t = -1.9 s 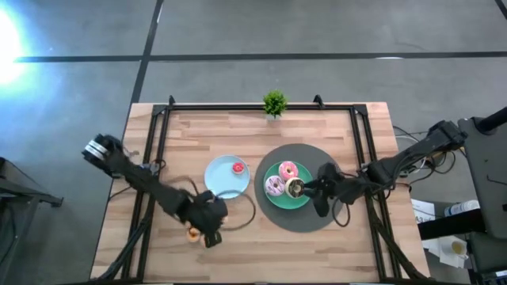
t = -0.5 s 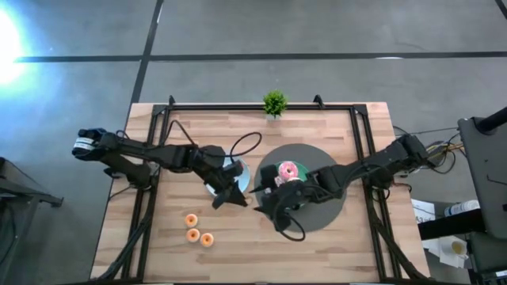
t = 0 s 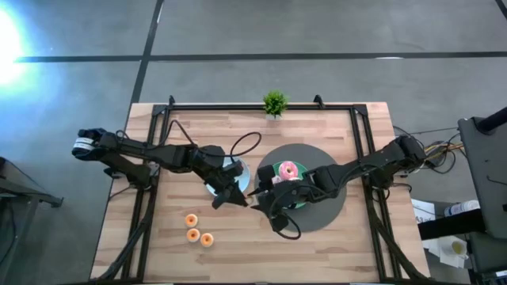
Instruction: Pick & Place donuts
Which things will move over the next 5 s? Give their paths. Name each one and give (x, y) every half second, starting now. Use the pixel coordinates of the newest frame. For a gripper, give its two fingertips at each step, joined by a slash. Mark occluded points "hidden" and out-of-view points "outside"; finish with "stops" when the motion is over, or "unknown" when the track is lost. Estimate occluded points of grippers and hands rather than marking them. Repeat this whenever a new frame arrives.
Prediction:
small yellow donut: (250, 200) (255, 197) (249, 188) (241, 177) hidden hidden hidden hidden hidden (245, 176) (245, 176)
robot's left gripper: (247, 204)/(247, 204) (250, 197)/(250, 199) (228, 177)/(230, 183) (213, 162)/(216, 168) (207, 160)/(209, 167) (202, 149)/(204, 155) (203, 151)/(206, 157) (204, 156)/(207, 162) (191, 192)/(193, 198) (189, 213)/(192, 219) (191, 225)/(193, 230)
robot's right gripper: (251, 206)/(249, 196) (252, 199)/(252, 199) (254, 191)/(254, 191) (243, 182)/(243, 182) (239, 181)/(239, 181) (239, 182)/(244, 178) (244, 178)/(249, 174) (248, 174)/(252, 170) (250, 161)/(253, 154) (261, 157)/(264, 151) (262, 161)/(265, 154)

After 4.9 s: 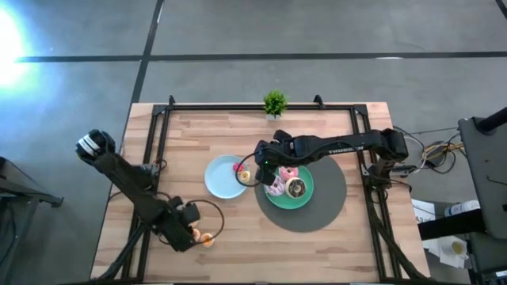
small blue donut: (191, 220) hidden hidden hidden hidden (221, 196) (231, 188) (234, 188) (234, 187) (236, 183) (236, 180)
robot's left gripper: (190, 225)/(192, 230) (192, 222)/(195, 226) (192, 218)/(196, 222) (197, 220)/(197, 220) (210, 212)/(210, 212) (223, 196)/(223, 196) (231, 191)/(231, 191) (231, 190)/(231, 190) (231, 188)/(231, 189) (227, 180)/(229, 184) (216, 169)/(219, 174)
robot's right gripper: (262, 160)/(265, 154) (262, 161)/(265, 154) (262, 161)/(265, 154) (259, 168)/(261, 162) (243, 195)/(241, 187) (237, 194)/(231, 182) (236, 192)/(231, 181) (235, 190)/(231, 183) (235, 188)/(232, 184) (239, 185)/(239, 185) (239, 184)/(239, 183)

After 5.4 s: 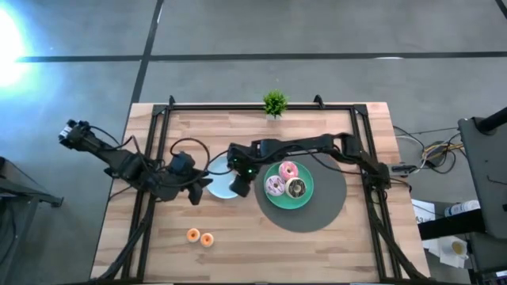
small white donut: (207, 239) (207, 239) (207, 239) (207, 239) (207, 239) (207, 239) (207, 239) hidden (212, 204) (222, 194) (233, 183)
robot's left gripper: (209, 174)/(213, 179) (207, 177)/(210, 182) (202, 179)/(205, 184) (198, 183)/(201, 189) (191, 224)/(193, 230) (205, 244)/(205, 251) (207, 243)/(207, 249) (201, 238)/(201, 238) (212, 205)/(212, 205) (226, 189)/(226, 189) (232, 185)/(232, 185)
robot's right gripper: (238, 186)/(238, 186) (241, 182)/(242, 182) (240, 184)/(241, 181) (246, 174)/(247, 170) (241, 165)/(241, 160) (249, 159)/(249, 153) (253, 162)/(253, 155) (255, 166)/(254, 160) (236, 184)/(233, 176) stops

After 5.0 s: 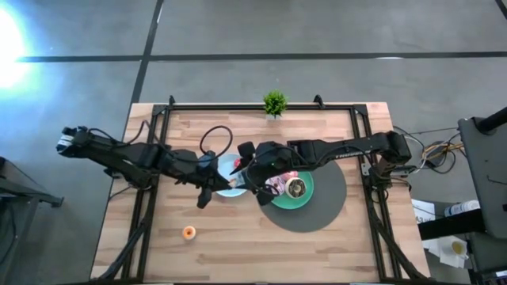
small white donut: (233, 183) (234, 182) (236, 184) (235, 174) hidden hidden hidden hidden hidden (231, 159) (231, 159)
robot's left gripper: (232, 185)/(232, 185) (233, 183)/(233, 183) (231, 174)/(232, 177) (215, 170)/(217, 176) (203, 170)/(206, 177) (203, 170)/(206, 177) (203, 170)/(205, 176) (203, 170)/(205, 176) (197, 202)/(199, 209) (192, 237)/(193, 244) (188, 235)/(190, 242)
robot's right gripper: (236, 187)/(231, 175) (237, 185)/(235, 179) (240, 183)/(240, 183) (238, 173)/(238, 173) (228, 171)/(228, 171) (225, 174)/(225, 174) (226, 167)/(228, 164) (233, 161)/(235, 155) (234, 160)/(234, 152) (240, 158)/(240, 150) (252, 160)/(253, 151)

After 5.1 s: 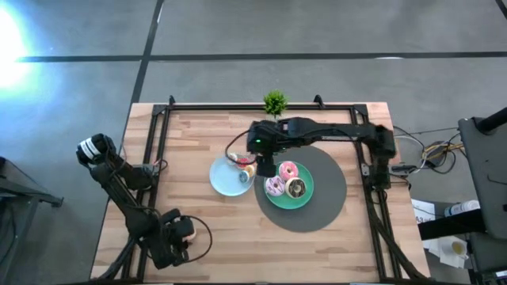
small pink donut: (189, 233) (189, 233) (193, 227) (201, 216) (211, 207) (223, 199) (232, 193) (236, 190) (237, 187) stops
robot's left gripper: (190, 238)/(191, 245) (188, 235)/(190, 242) (190, 236)/(191, 240) (196, 234)/(196, 234) (212, 205)/(212, 205) (228, 192)/(228, 192) (234, 196)/(234, 196) (236, 190)/(236, 190) (238, 187)/(238, 187) stops
robot's right gripper: (256, 159)/(256, 149) (264, 157)/(266, 147) (259, 160)/(261, 150) (248, 176)/(247, 166) (237, 190)/(233, 180) (239, 194)/(235, 183) (239, 192)/(235, 181) (244, 193)/(239, 183) stops

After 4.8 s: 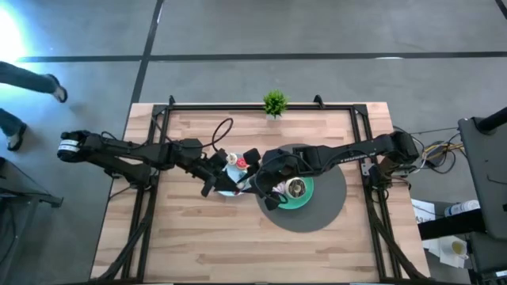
small yellow donut: hidden (249, 170) hidden hidden hidden (249, 170) (249, 170) hidden hidden hidden (242, 178)
small white donut: (231, 159) (231, 159) (231, 159) hidden hidden hidden hidden hidden hidden (224, 167) (224, 167)
small pink donut: (240, 186) (242, 185) (242, 185) (234, 183) hidden hidden (231, 179) (231, 179) (225, 188) stops
light blue plate: (231, 174) (231, 174) (231, 174) (231, 174) (231, 174) (231, 174) (231, 174) (231, 175) (225, 185) stops
robot's left gripper: (239, 188)/(239, 188) (241, 186)/(241, 186) (234, 181)/(235, 184) (214, 180)/(215, 183) (211, 185)/(212, 189) (204, 183)/(205, 187) (204, 183)/(204, 188) (203, 185)/(204, 190) (203, 185)/(204, 190) (203, 187)/(204, 191) (202, 193)/(204, 197)
robot's right gripper: (242, 191)/(238, 184) (242, 188)/(241, 186) (252, 179)/(252, 178) (235, 184)/(235, 184) (233, 188)/(233, 188) (233, 186)/(235, 182) (239, 168)/(241, 162) (251, 172)/(250, 168) (247, 187)/(246, 183) (246, 177)/(245, 172) (253, 171)/(253, 165)

